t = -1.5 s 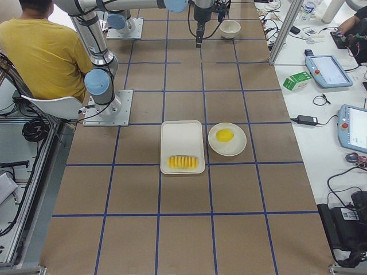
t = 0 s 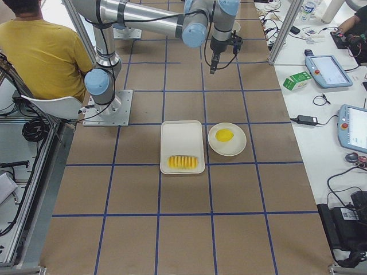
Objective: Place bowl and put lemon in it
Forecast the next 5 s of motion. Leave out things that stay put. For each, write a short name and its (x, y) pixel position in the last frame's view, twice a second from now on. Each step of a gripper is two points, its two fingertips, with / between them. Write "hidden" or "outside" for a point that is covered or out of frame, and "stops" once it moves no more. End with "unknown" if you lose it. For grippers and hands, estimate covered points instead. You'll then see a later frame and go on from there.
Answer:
white bowl: (229, 29) (229, 29) (229, 29) (229, 29) (229, 29) (226, 31) (218, 38) (209, 46) (207, 50) (206, 53) (205, 56)
yellow lemon: (224, 135) (224, 135) (224, 135) (224, 135) (224, 135) (224, 132) (224, 120) (223, 109) (221, 91) (217, 72) (214, 54)
left gripper: (212, 73)/(212, 69) (220, 97)/(220, 93) (226, 114)/(226, 109) (232, 130)/(231, 124) (232, 136)/(231, 130) (232, 136)/(231, 130) (230, 125)/(230, 119) (229, 113)/(228, 107) (226, 95)/(225, 90) (222, 76)/(222, 71) (218, 57)/(218, 53)
right gripper: outside (228, 21)/(228, 18) (229, 25)/(229, 22) (229, 27)/(229, 25) (228, 26)/(228, 24) (225, 27)/(225, 26) (218, 35)/(218, 33) (210, 42)/(210, 40) outside outside outside

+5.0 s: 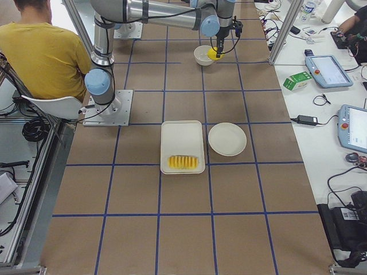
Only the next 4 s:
yellow lemon: (214, 54) (212, 51) (209, 51) (207, 54) (205, 56) stops
left gripper: (218, 57)/(218, 53) (215, 54)/(215, 49) (212, 54)/(212, 50) (209, 57)/(209, 53) (206, 59)/(206, 55) (206, 56)/(206, 52) (205, 53)/(205, 49) (203, 52)/(203, 48) (200, 52)/(200, 48)

